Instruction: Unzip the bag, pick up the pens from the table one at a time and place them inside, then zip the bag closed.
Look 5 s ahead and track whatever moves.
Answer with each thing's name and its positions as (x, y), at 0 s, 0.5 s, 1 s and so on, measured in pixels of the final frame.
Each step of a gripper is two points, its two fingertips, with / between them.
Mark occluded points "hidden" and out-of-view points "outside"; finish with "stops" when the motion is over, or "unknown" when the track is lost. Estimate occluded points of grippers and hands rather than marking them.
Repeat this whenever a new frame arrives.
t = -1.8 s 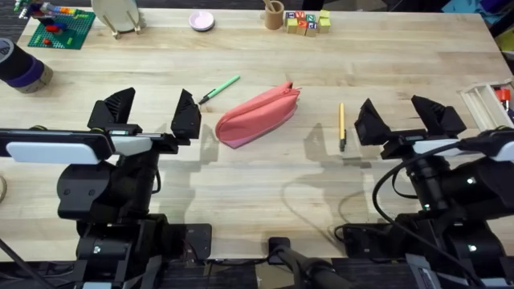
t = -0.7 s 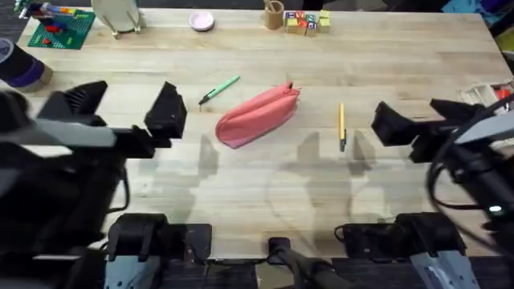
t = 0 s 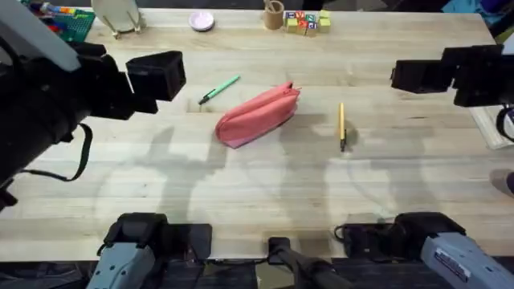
robot's left gripper: (105, 47)/(168, 53) (138, 68)/(193, 82) (181, 96)/(218, 139) (180, 93)/(215, 139) (183, 94)/(215, 136) (197, 97)/(221, 128) (213, 104)/(230, 130) (223, 111)/(233, 126) (228, 119)/(228, 119) stops
robot's right gripper: (398, 71)/(451, 69) (399, 69)/(451, 67) (400, 66)/(453, 63) (400, 66)/(453, 63) (400, 66)/(453, 63) (400, 66)/(453, 63) (400, 65)/(453, 63) (400, 66)/(453, 62) (400, 66)/(453, 62) (389, 65)/(440, 53) (345, 67)/(377, 60)

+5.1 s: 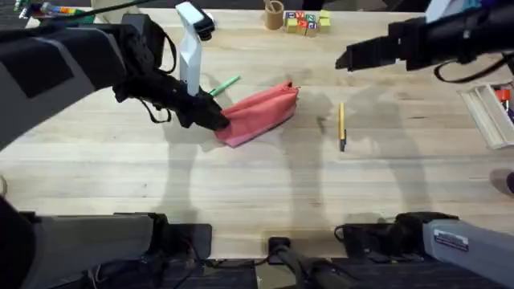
robot's right gripper: (340, 62)/(369, 58) (326, 54)/(347, 61) (320, 56)/(340, 66) (320, 55)/(340, 65) (316, 56)/(335, 66) (294, 69)/(314, 75) (281, 84)/(300, 89) (275, 85)/(295, 89) (279, 85)/(291, 87) (281, 85)/(289, 87) (283, 90)/(283, 90)

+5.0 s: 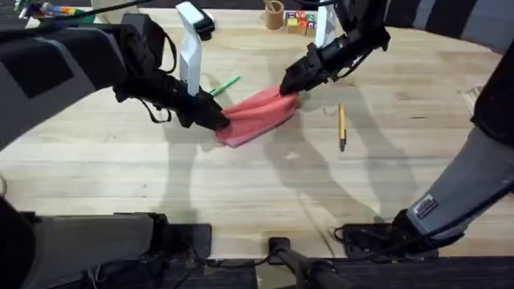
robot's left gripper: (229, 119)/(229, 119) (228, 119)/(228, 119) (228, 119)/(228, 119) (228, 119)/(228, 119) (228, 119)/(228, 119) (228, 119)/(228, 119) (228, 119)/(228, 119) (228, 119)/(228, 119) (221, 107)/(237, 129) (221, 110)/(236, 132) (208, 91)/(230, 122)
robot's right gripper: (283, 90)/(283, 90) (282, 88)/(282, 88) (276, 82)/(276, 82) (262, 90)/(262, 90) (237, 100)/(237, 100) (224, 106)/(224, 106) (238, 86)/(264, 83) (268, 58)/(299, 49) (269, 58)/(301, 48) (271, 64)/(302, 52) (274, 65)/(304, 51)

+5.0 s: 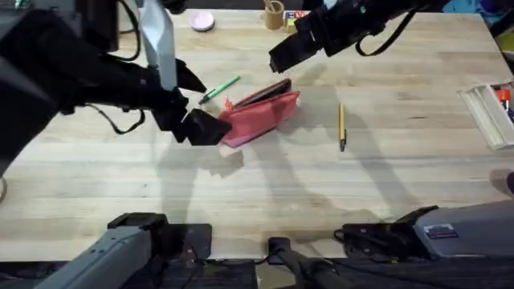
robot's left gripper: (208, 91)/(230, 122) (191, 94)/(222, 126) stops
robot's right gripper: (274, 65)/(304, 51) (276, 52)/(306, 28) (264, 50)/outside (273, 63)/(267, 7) (264, 57)/(264, 56) (261, 78)/(261, 78) (261, 96)/(261, 96) (257, 106)/(257, 106) (257, 107)/(257, 106) (261, 123)/(251, 92) (261, 123)/(251, 92)

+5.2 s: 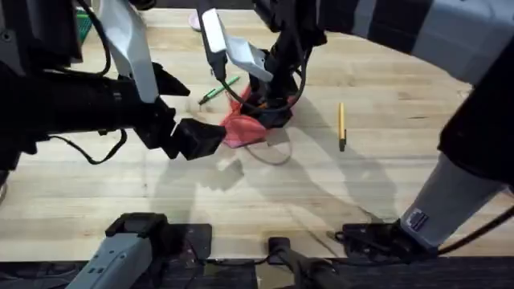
robot's right gripper: (261, 122)/(252, 91) (265, 99)/(265, 59) (288, 73)/(317, 54) (316, 83)/(354, 75) (327, 80)/(367, 78) (333, 92)/(373, 95) (338, 87)/(379, 96) (330, 103)/(366, 112) (326, 109)/(359, 118) (334, 111)/(352, 116) (342, 114)/(342, 114)

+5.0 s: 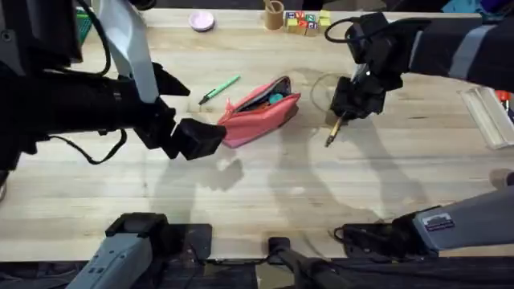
yellow pen with black tip: (337, 126) (321, 99) (305, 71) (287, 73) (277, 82) (270, 92) (265, 101) (269, 108) stops
robot's right gripper: (342, 114)/(342, 114) (341, 87)/(342, 87) (320, 65)/(320, 65) (302, 64)/(302, 64) (288, 78)/(288, 78) (281, 91)/(281, 91) (274, 92)/(276, 94) (259, 75)/(282, 103) (257, 73)/(282, 100) (249, 41)/(284, 64) (247, 50)/(287, 50)

